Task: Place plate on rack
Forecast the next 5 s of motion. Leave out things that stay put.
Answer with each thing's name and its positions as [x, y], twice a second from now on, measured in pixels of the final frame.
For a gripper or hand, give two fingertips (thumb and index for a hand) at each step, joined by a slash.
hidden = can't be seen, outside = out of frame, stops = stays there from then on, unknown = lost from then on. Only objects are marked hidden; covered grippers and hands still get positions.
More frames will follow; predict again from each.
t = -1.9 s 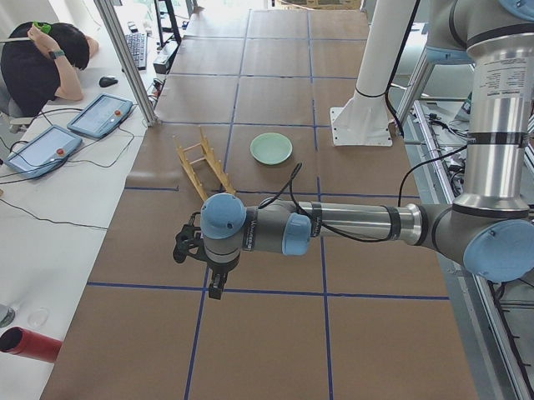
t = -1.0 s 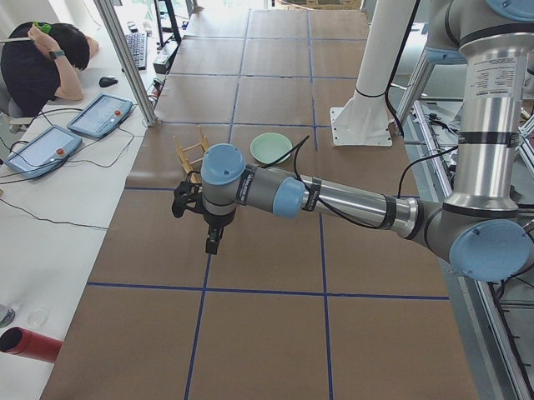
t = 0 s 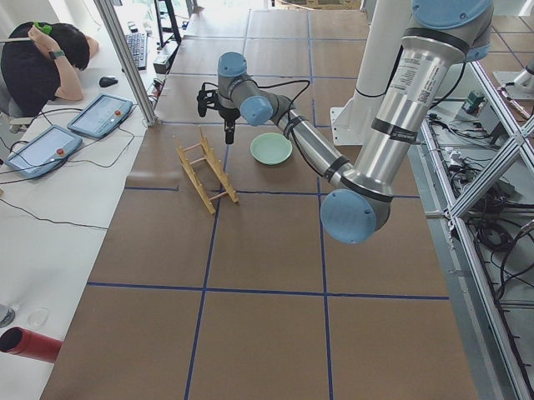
light green plate: [271, 148] [271, 148] [271, 148] [271, 148] [271, 148] [271, 149] [267, 143] [255, 120] [232, 97] [206, 85] [191, 99]
robot's left gripper: [229, 144]/[229, 124] [247, 128]/[242, 113] [256, 130]/[249, 120] [263, 136]/[257, 127] [264, 137]/[262, 134] [264, 140]/[262, 137] [262, 139]/[262, 139] [250, 111]/[250, 111] [228, 66]/[228, 65] [201, 59]/[200, 59] [177, 73]/[177, 73]

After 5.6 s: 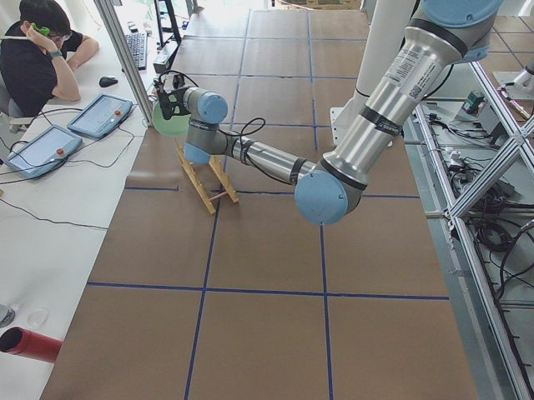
light green plate: [174, 117] [181, 125] [187, 134] stops
human hand with wristwatch: [28, 29]/[28, 23] [25, 30]/[24, 24] [21, 32]/[20, 26] [19, 33]/[17, 28] [20, 33]/[20, 28] [22, 33]/[22, 29] [21, 34]/[22, 30] [19, 36]/[19, 32] [19, 35]/[20, 31] stops
robot's left gripper: [174, 92]/[174, 92] [179, 103]/[179, 102] [190, 117]/[189, 117] [192, 123]/[190, 115] [193, 133]/[187, 110] [202, 158]/[197, 135] [208, 183]/[207, 163] [212, 213]/[220, 191] [234, 258]/[242, 231] [243, 285]/[250, 256] [246, 294]/[255, 264]

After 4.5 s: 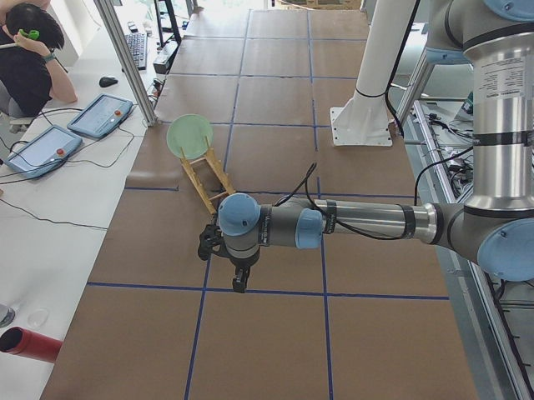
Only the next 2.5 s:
human hand with wristwatch: [20, 35]/[21, 31] [22, 34]/[23, 30] [22, 34]/[23, 30] [31, 33]/[34, 29] [43, 31]/[49, 27] [50, 34]/[50, 29]
robot's left gripper: [243, 285]/[250, 256] [246, 294]/[255, 264] [245, 296]/[255, 266] stops

